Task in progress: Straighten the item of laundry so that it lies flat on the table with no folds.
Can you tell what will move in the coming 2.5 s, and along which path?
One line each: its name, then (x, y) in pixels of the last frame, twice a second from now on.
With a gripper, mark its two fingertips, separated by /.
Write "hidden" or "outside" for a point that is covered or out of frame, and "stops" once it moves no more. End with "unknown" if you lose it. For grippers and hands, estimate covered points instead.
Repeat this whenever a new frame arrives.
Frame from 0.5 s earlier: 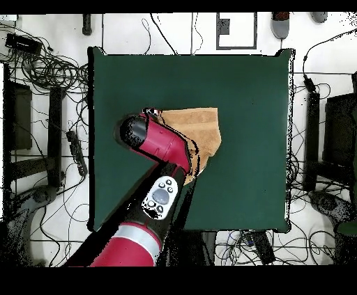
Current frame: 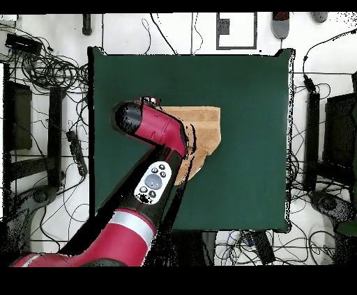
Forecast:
gripper: (160, 105)/(159, 116) (167, 100)/(165, 112) (254, 107)/(247, 118) (319, 144)/(312, 154) (308, 153)/(303, 164) (297, 150)/(293, 161)

